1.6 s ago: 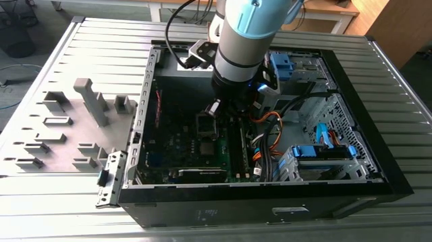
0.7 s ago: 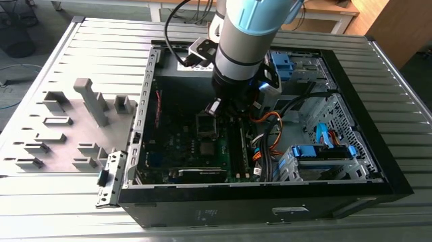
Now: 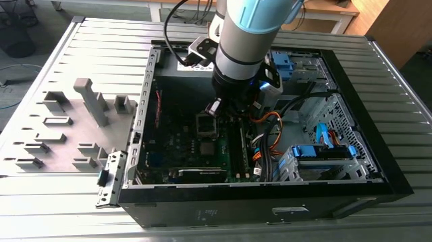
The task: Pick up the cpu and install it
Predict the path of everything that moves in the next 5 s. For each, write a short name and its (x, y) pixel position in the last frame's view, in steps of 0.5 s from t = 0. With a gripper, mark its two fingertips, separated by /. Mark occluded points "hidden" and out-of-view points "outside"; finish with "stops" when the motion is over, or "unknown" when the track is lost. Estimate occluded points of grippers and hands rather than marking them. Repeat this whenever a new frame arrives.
metal CPU socket load plate: (206, 125) (206, 125) (206, 126) (206, 127) (206, 129) (206, 131) (206, 133) (206, 135) (206, 139) (207, 147) (207, 148)
gripper: (222, 112)/(222, 113) (222, 113)/(222, 113) (222, 113)/(222, 113) (223, 114)/(223, 114) (223, 115)/(223, 116) (223, 117)/(223, 118) (224, 120)/(223, 120) (224, 122)/(224, 122) (224, 125)/(224, 125) (225, 127)/(224, 128) (225, 129)/(225, 129)

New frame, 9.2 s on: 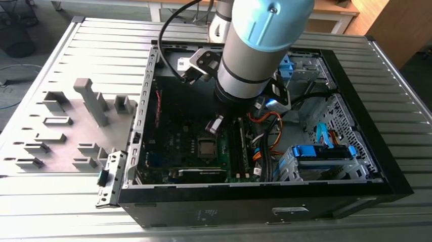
gripper: (224, 127)/(224, 128) (224, 128)/(223, 128) (221, 129)/(221, 129) (221, 133)/(220, 133) (218, 136)/(218, 136) (216, 138)/(216, 138) stops

